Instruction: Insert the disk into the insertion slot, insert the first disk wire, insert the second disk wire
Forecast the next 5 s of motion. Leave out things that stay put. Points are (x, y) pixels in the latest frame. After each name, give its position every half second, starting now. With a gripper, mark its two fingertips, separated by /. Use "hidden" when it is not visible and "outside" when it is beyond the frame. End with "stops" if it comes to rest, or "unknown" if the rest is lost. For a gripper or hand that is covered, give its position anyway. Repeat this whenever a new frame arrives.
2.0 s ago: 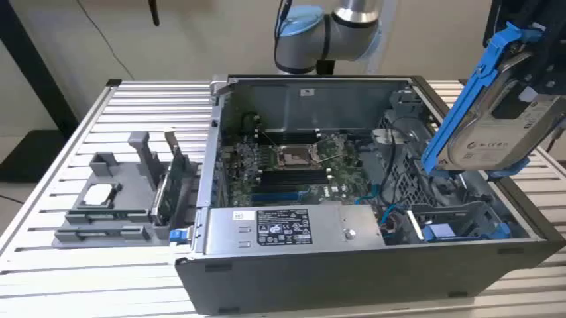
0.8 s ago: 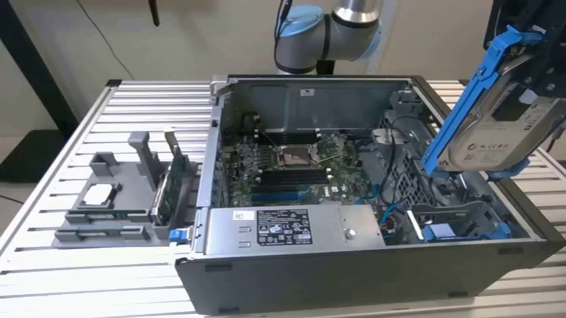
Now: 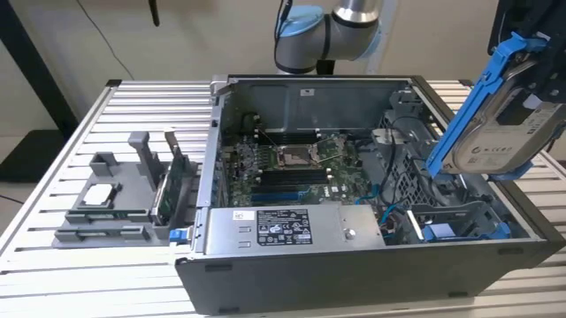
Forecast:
hard disk in blue caddy: (508, 117) (512, 120) (514, 123) (514, 127) (514, 131) (513, 132) (513, 133) (512, 134) (510, 137) (508, 140) (507, 141)
gripper: (492, 109)/(507, 122) (497, 112)/(512, 126) (500, 115)/(515, 128) (500, 118)/(515, 131) (499, 121)/(514, 135) (498, 124)/(512, 138) (498, 125)/(512, 138) (498, 125)/(512, 139) (496, 128)/(510, 142) (494, 131)/(507, 145) (492, 132)/(506, 146)

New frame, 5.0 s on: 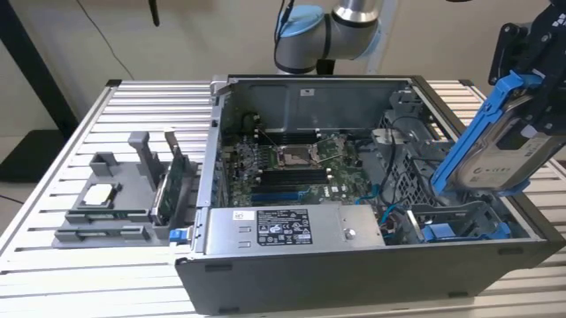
hard disk in blue caddy: (507, 141) (505, 144) (502, 148) (500, 150) (497, 152) (497, 153) (495, 155) (493, 158) (491, 163) (490, 168) (487, 172)
gripper: (492, 132)/(506, 146) (491, 135)/(504, 149) (488, 138)/(501, 152) (485, 142)/(498, 156) (484, 144)/(496, 158) (484, 144)/(496, 158) (483, 145)/(495, 159) (480, 149)/(492, 163) (478, 153)/(490, 167) (478, 160)/(490, 174) (475, 163)/(487, 177)

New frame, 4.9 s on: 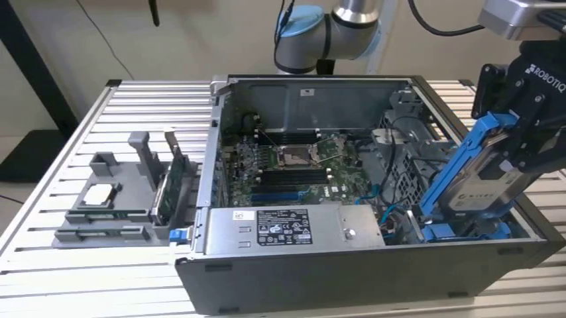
hard disk in blue caddy: (488, 171) (484, 174) (481, 177) (477, 180) (474, 182) (471, 184) (469, 185) (468, 187) (450, 218) (439, 237) (439, 237)
gripper: (476, 162)/(487, 177) (472, 165)/(484, 179) (470, 168)/(481, 182) (467, 170)/(478, 185) (465, 173)/(476, 187) (461, 174)/(471, 189) (458, 176)/(468, 191) stops

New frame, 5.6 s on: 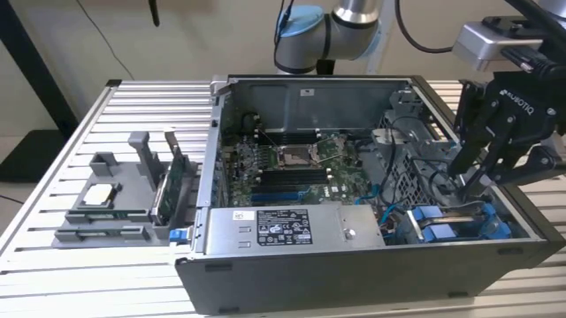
gripper: (458, 171)/(472, 190) (460, 167)/(474, 186) (461, 165)/(475, 184) (460, 163)/(474, 182) (458, 160)/(472, 179) (457, 159)/(471, 177) (453, 159)/(467, 177) (449, 160)/(463, 177) (452, 162)/(463, 175) stops

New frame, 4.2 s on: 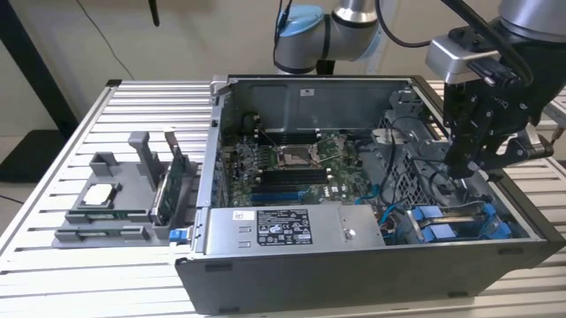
gripper: (453, 162)/(463, 175) (453, 162)/(463, 175) (454, 165)/(460, 173) (454, 165)/(460, 172) (455, 166)/(459, 171) (455, 166)/(459, 171) (457, 167)/(462, 172) (461, 170)/(466, 175) (462, 175)/(467, 180) (462, 180)/(466, 186) (460, 184)/(464, 190)

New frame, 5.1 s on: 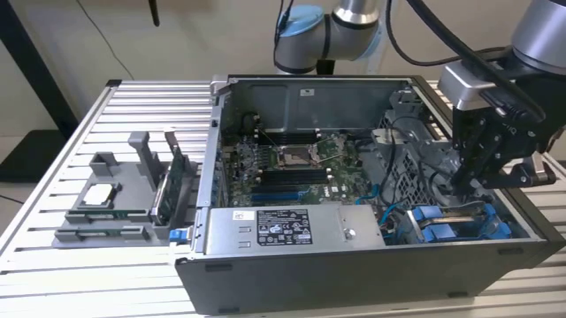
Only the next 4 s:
gripper: (460, 185)/(464, 191) (460, 188)/(464, 194) (459, 191)/(462, 197) (457, 194)/(461, 200) (457, 194)/(461, 200) (457, 195)/(461, 201) (458, 196)/(462, 202) stops

